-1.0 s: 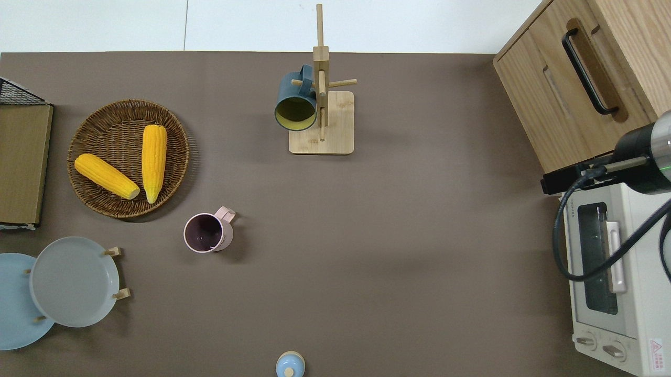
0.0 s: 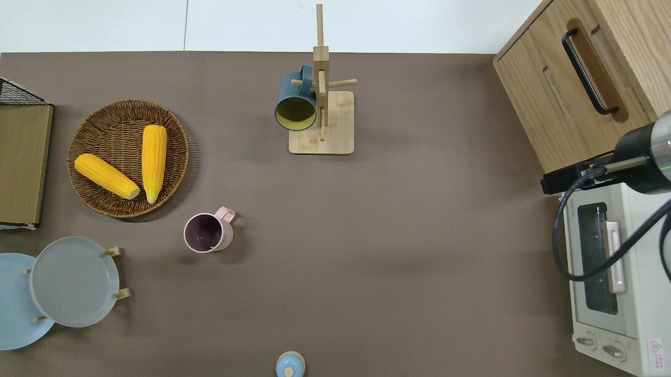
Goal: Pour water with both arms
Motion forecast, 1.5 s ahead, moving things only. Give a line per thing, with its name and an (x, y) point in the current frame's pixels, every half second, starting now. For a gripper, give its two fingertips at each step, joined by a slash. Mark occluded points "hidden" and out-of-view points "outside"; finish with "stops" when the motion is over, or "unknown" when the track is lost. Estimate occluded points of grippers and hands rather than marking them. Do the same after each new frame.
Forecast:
left gripper: outside (24, 179)/(24, 190) (79, 179)/(79, 190) (107, 182)/(107, 193)

